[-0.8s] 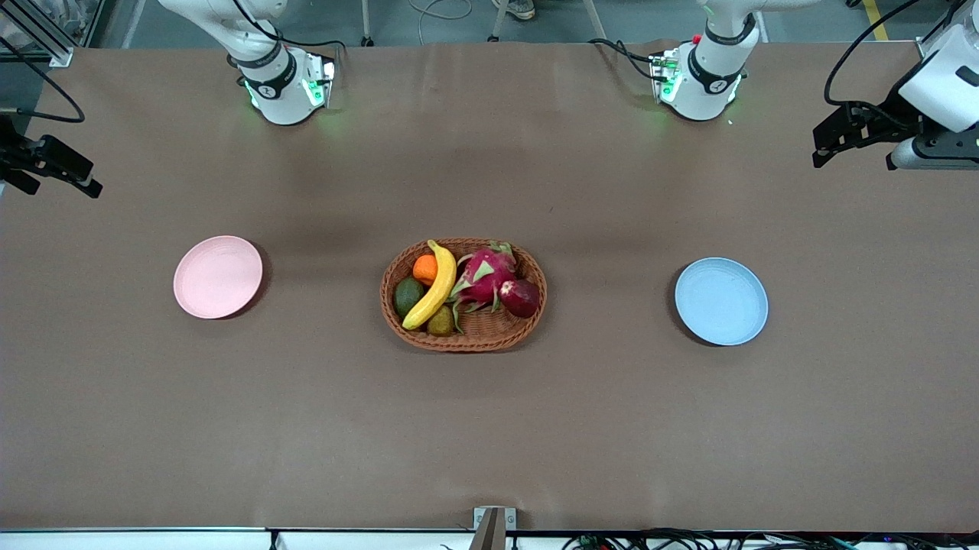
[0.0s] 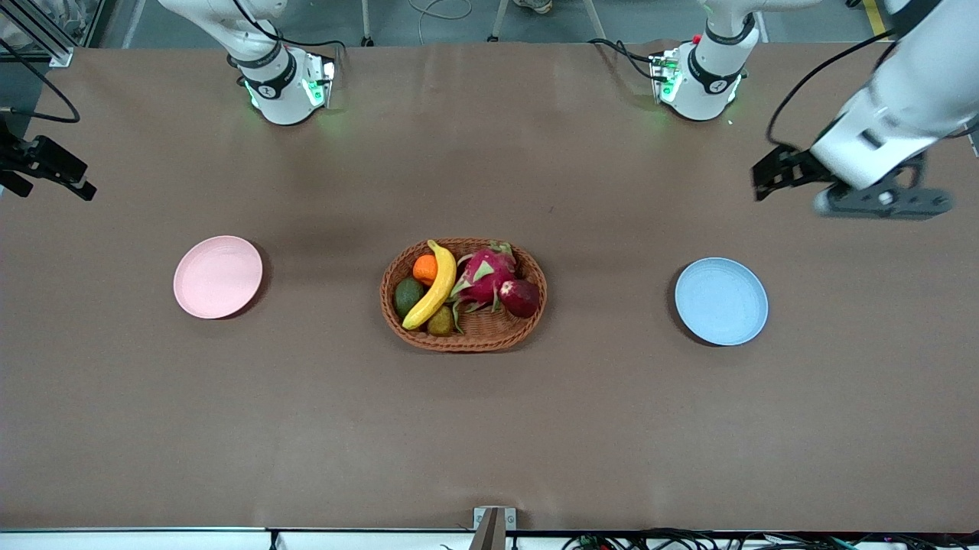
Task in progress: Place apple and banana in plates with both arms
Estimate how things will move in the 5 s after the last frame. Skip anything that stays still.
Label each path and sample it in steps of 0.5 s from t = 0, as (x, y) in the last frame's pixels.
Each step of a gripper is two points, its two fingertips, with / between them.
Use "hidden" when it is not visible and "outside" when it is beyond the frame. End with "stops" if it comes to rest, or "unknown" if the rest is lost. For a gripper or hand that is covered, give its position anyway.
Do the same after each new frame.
yellow banana: (434, 286) (434, 286) (434, 286) (434, 286) (434, 286) (434, 286) (434, 286) (434, 286) (433, 284) (421, 287) (264, 310)
dark red apple: (520, 298) (520, 298) (520, 298) (520, 298) (520, 298) (520, 298) (580, 299) (658, 300) (730, 292) (725, 302) (731, 322)
robot's left gripper: (755, 198)/(817, 201) (611, 242)/(663, 233) (530, 272)/(571, 252) (509, 295)/(541, 267) (505, 308)/(534, 279) (505, 305)/(527, 283) (537, 315)/(561, 291) (657, 312)/(687, 291) (718, 299)/(747, 284) (712, 305)/(738, 293) (712, 312)/(746, 297)
robot's right gripper: (32, 193)/(91, 196) (98, 230)/(154, 228) (221, 262)/(270, 260) (335, 277)/(377, 289) (392, 283)/(426, 304) (418, 289)/(444, 308) (421, 290)/(444, 307) (424, 289)/(446, 304) (429, 292)/(442, 301) (418, 293)/(432, 303) (252, 318)/(268, 325)

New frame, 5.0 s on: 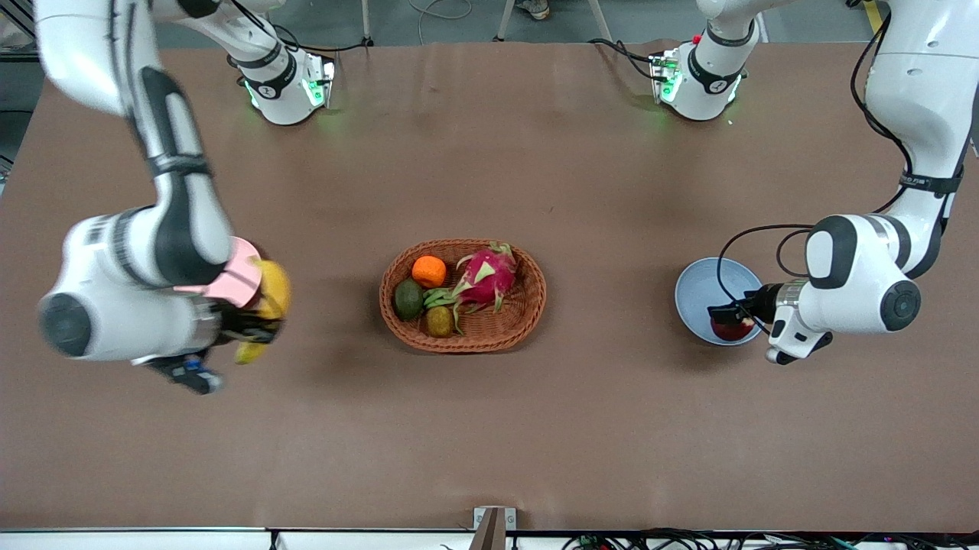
yellow banana: (268, 310) (220, 304) (191, 291) (202, 276) (218, 276) (229, 275) stops
robot's left gripper: (711, 311)/(744, 296) (722, 305)/(761, 292) (763, 285)/(812, 273) (809, 230)/(873, 224) (837, 179)/(908, 176) (834, 158)/(904, 155) (824, 160)/(892, 158) (815, 164)/(883, 164) stops
robot's right gripper: (266, 315)/(282, 323) (173, 313)/(189, 315) (194, 286)/(209, 287) (199, 279)/(214, 279) (211, 279)/(235, 279) (153, 282)/(197, 281) (28, 241)/(90, 240) outside/(64, 241) outside/(59, 244) (7, 217)/(70, 220) (11, 219)/(73, 222)

